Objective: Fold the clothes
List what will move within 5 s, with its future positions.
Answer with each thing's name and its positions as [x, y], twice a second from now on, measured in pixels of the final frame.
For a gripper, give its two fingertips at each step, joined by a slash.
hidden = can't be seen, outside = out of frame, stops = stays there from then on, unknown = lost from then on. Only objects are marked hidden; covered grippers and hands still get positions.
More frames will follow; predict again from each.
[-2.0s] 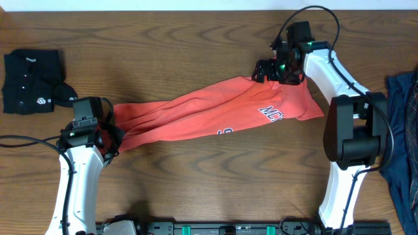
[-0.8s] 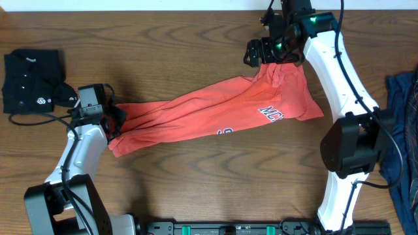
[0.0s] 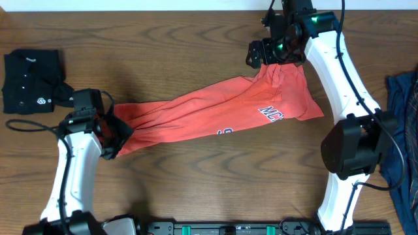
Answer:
robot's left gripper: [117, 146]/[127, 133] [126, 146]/[133, 137] [126, 141]/[132, 133] [126, 133]/[130, 127] [133, 128]/[138, 121] [131, 136]/[136, 129] [129, 127]/[130, 126] [128, 119]/[129, 119] [122, 112]/[122, 111] [122, 123]/[137, 103] [109, 122]/[126, 100]
robot's right gripper: [248, 62]/[275, 59] [248, 60]/[277, 56] [249, 60]/[277, 55] [249, 61]/[277, 56] [249, 61]/[277, 56] [247, 63]/[275, 56] [245, 68]/[273, 61] [245, 68]/[273, 60] [245, 68]/[273, 60] [246, 71]/[274, 64] [247, 77]/[275, 70]

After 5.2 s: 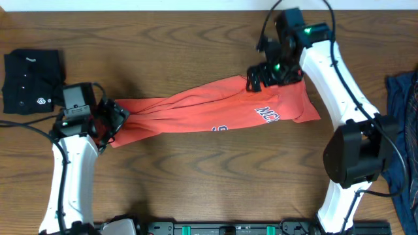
red printed t-shirt: [225, 107] [225, 107] [225, 106] [226, 105] [226, 105] [232, 105] [242, 103] [252, 102] [257, 103] stops
robot's left gripper: [102, 138]/[121, 114] [102, 145]/[115, 120] [125, 130]/[128, 108] [133, 125]/[132, 111] [133, 121]/[133, 120] [136, 114]/[137, 113] [168, 121]/[168, 120] [194, 122]/[195, 122] [215, 128]/[217, 127] [219, 127]/[242, 124] [205, 124]/[229, 115]
robot's right gripper: [248, 92]/[275, 86] [249, 105]/[276, 100] [247, 104]/[273, 99] [247, 102]/[273, 98] [247, 101]/[274, 97] [248, 99]/[274, 95] [287, 57]/[319, 57] [296, 54]/[328, 54] [296, 56]/[328, 56] stops

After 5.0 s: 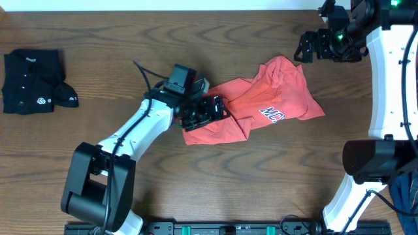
red printed t-shirt: [256, 104] [255, 104] [243, 104] [229, 104] [229, 104] [229, 104] [229, 104] [225, 104] [221, 104] [238, 103] [260, 100]
robot's left gripper: [205, 124]/[229, 115] [199, 117]/[224, 110] [180, 107]/[203, 95] [171, 109]/[196, 97] [143, 117]/[170, 105] [139, 117]/[167, 105] [139, 117]/[167, 106] [139, 120]/[167, 109] stops
robot's right gripper: [296, 58]/[328, 58] [295, 58]/[328, 58] [295, 60]/[327, 60] [295, 60]/[328, 60] [279, 84]/[305, 86] [269, 97]/[289, 100] [279, 97]/[298, 102] [257, 91]/[273, 95] [257, 100]/[257, 100] [294, 99]/[294, 99] [302, 100]/[302, 100]

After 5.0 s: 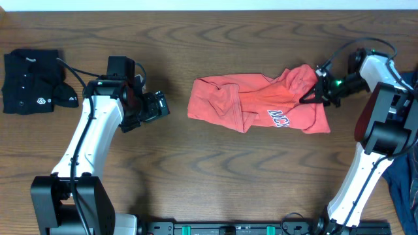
red printed t-shirt: [260, 101] [256, 96] [246, 98] [231, 103] [226, 104] stops
robot's left gripper: [139, 122]/[167, 111] [136, 121]/[162, 109] [123, 128]/[146, 110] [130, 124]/[150, 106] stops
robot's right gripper: [302, 101]/[302, 101] [294, 79]/[294, 79] [251, 93]/[251, 93] [221, 98]/[232, 97] [189, 85]/[211, 84] [212, 83]/[212, 83] [238, 95]/[238, 95] [231, 108]/[231, 108] [219, 98]/[219, 98] [219, 90]/[219, 90] [242, 104]/[242, 104]

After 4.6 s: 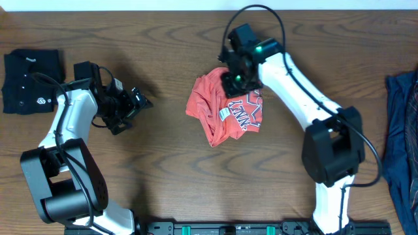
red printed t-shirt: [224, 106] [224, 106] [224, 106] [223, 106] [220, 105] [215, 102] [210, 100] [210, 100] [207, 100] [204, 101] [204, 100]
robot's right gripper: [230, 95]/[230, 95] [237, 105]/[237, 105] [211, 97]/[211, 97] [199, 102]/[199, 102] [207, 85]/[207, 85] [241, 118]/[241, 118] [220, 120]/[220, 120] [219, 108]/[219, 108] [213, 96]/[213, 96] [198, 93]/[198, 93] [174, 104]/[196, 90]

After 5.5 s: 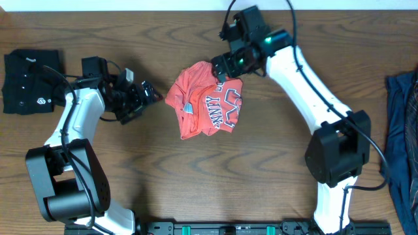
red printed t-shirt: [205, 99] [209, 98] [214, 98] [214, 98] [219, 99] [217, 99] [216, 99] [215, 99] [207, 91] [180, 72] [148, 52]
robot's left gripper: [141, 111]/[162, 97] [168, 104]/[184, 92] [181, 99]/[191, 88] [183, 100]/[192, 89] [191, 103]/[201, 92] [197, 105]/[207, 95] [210, 108]/[217, 103] [209, 107]/[211, 105] [200, 103]/[202, 101] [180, 68]/[183, 67] [116, 56]/[119, 53]
robot's right gripper: [214, 72]/[241, 62] [227, 62]/[256, 50] [239, 75]/[273, 64] [246, 105]/[246, 105] [231, 113]/[231, 113] [221, 119]/[221, 119] [219, 119]/[219, 119] [221, 120]/[221, 120] [249, 93]/[249, 93] [258, 101]/[258, 101] [260, 110]/[260, 110]

